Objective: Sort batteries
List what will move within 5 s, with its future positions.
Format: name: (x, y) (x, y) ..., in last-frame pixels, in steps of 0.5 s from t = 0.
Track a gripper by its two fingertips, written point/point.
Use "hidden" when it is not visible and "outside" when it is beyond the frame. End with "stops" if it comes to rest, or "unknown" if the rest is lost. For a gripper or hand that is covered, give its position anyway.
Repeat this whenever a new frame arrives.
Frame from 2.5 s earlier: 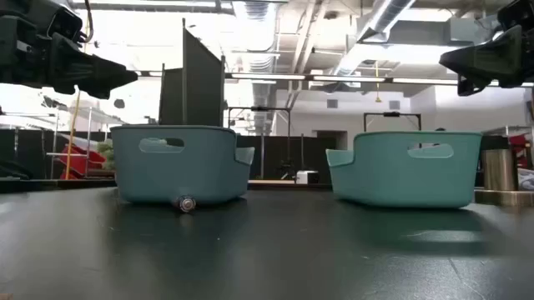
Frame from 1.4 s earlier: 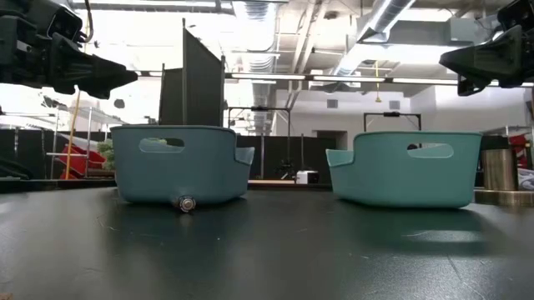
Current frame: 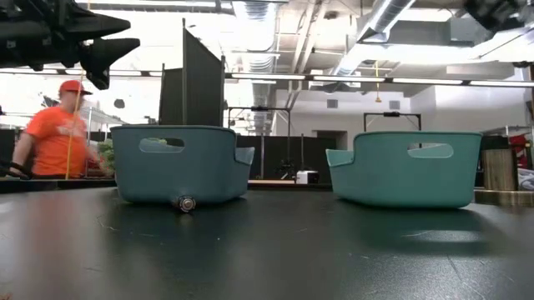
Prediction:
left gripper: (131, 24)/(140, 43) (130, 23)/(140, 41) (129, 23)/(139, 40) (129, 29)/(140, 46) (130, 37)/(140, 53) stops

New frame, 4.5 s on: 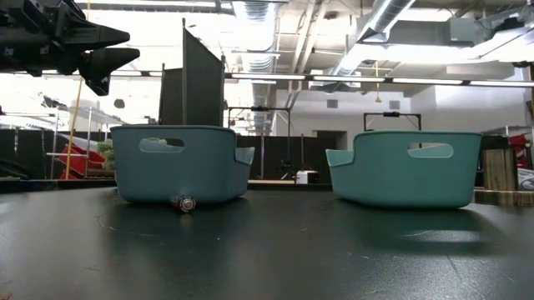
slim black battery: hidden hidden (394, 98) (387, 123) hidden hidden hidden hidden hidden hidden hidden
left gripper: (130, 37)/(140, 53) (130, 37)/(140, 53) (130, 37)/(140, 53) (130, 42)/(140, 58) (130, 46)/(140, 62) stops

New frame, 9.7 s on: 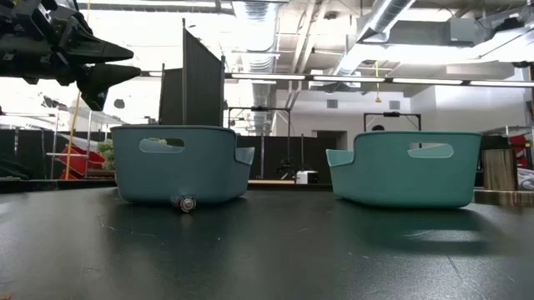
left gripper: (133, 54)/(142, 72) (133, 54)/(142, 72) (133, 54)/(142, 72) (132, 55)/(141, 72) (125, 57)/(138, 72) (121, 58)/(137, 72) outside (143, 112)/(186, 108) (159, 200)/(200, 187) (170, 206)/(206, 191) (169, 210)/(205, 198)
right gripper: outside outside outside outside outside (386, 106)/(390, 115) (364, 76)/(369, 95) (356, 50)/(360, 74) (355, 35)/(360, 60) (352, 31)/(357, 58) (350, 29)/(356, 56)

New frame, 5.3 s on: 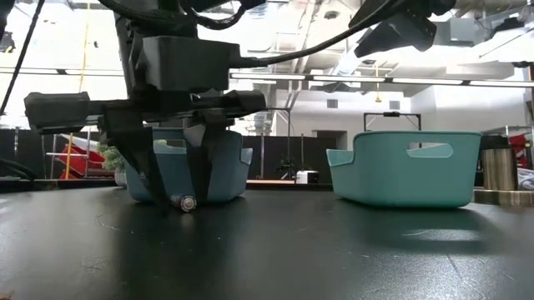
silver-ended battery: (184, 203) (179, 203) (184, 161) (195, 106) hidden hidden hidden hidden hidden hidden hidden
left gripper: (167, 212)/(201, 204) (168, 212)/(192, 203) (173, 172)/(195, 167) (197, 106)/(208, 104) (201, 70)/(208, 68) (192, 54)/(200, 52) (183, 37)/(193, 35) (164, 74)/(166, 71) (161, 58)/(164, 54) (159, 64)/(162, 61) (159, 64)/(162, 61)
right gripper: (350, 28)/(355, 55) (350, 28)/(355, 55) (349, 28)/(355, 54) (349, 28)/(355, 54) (384, 37)/(389, 58) (443, 53)/(448, 65) (501, 69)/(506, 72) outside outside outside outside

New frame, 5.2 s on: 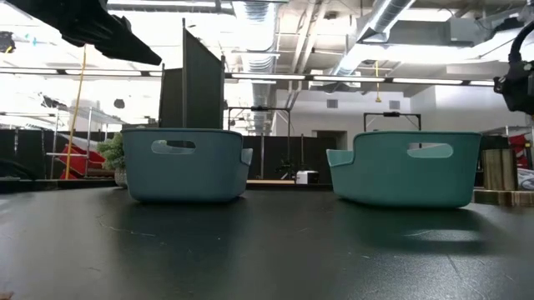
left gripper: (159, 64)/(162, 61) (159, 64)/(162, 61) (159, 64)/(162, 61) (159, 65)/(162, 62) (157, 68)/(160, 64) (155, 71)/(158, 68) stops
right gripper: outside outside outside (401, 90)/(398, 91) (408, 87)/(405, 89) (417, 83)/(414, 86) outside outside outside outside outside

